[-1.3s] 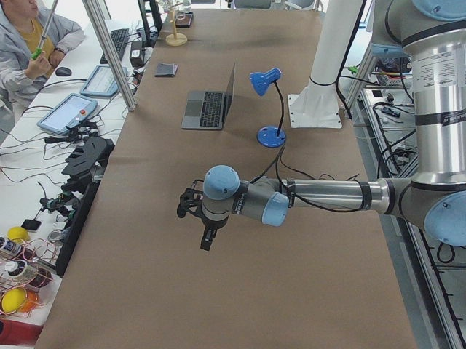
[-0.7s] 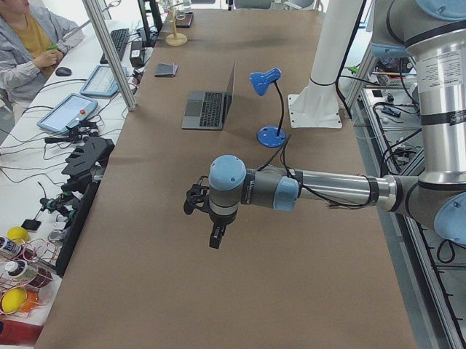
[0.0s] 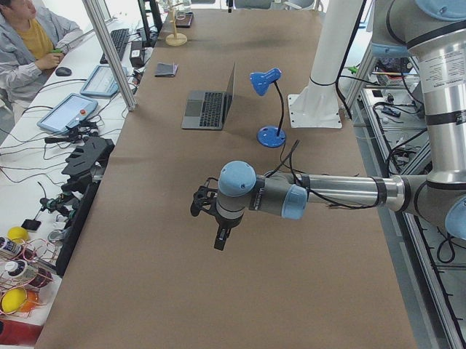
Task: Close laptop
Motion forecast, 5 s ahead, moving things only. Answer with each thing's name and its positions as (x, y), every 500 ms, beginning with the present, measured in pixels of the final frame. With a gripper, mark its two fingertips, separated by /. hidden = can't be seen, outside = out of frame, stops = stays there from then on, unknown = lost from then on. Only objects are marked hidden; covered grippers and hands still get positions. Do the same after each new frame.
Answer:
left gripper: (216, 249)/(221, 250) (215, 236)/(220, 238) (217, 210)/(222, 211) (223, 158)/(228, 158) (234, 132)/(239, 133) (242, 111)/(246, 111) (235, 105)/(239, 105) (229, 101)/(233, 102) (223, 100)/(227, 101) (213, 101)/(217, 102) (193, 111)/(197, 111)
right gripper: (229, 12)/(231, 12) (229, 15)/(231, 15) (230, 23)/(232, 23) (233, 39)/(236, 39) (239, 47)/(241, 47) (242, 54)/(245, 54) (236, 58)/(239, 58) (230, 60)/(233, 60) (224, 61)/(227, 61) (215, 65)/(218, 65) (199, 75)/(202, 75)

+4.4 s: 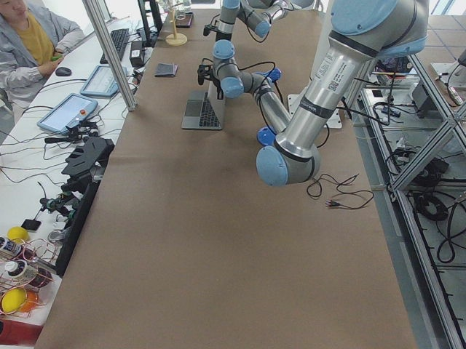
left gripper: (218, 99)/(222, 100) (198, 108)/(202, 109) (183, 116)/(186, 117) (179, 120)/(183, 121) (177, 122)/(181, 123) (175, 124)/(180, 125) (180, 150)/(184, 151) (187, 190)/(192, 191) (195, 230)/(200, 231) (197, 239)/(202, 240) (198, 240)/(203, 242)
right gripper: (219, 62)/(222, 62) (203, 73)/(206, 73) (191, 82)/(194, 82) (188, 85)/(191, 85) (187, 73)/(190, 73) (185, 60)/(188, 60) (192, 45)/(194, 45) (202, 29)/(205, 29) (212, 12)/(215, 12) (215, 9)/(218, 9) (216, 9)/(218, 9)

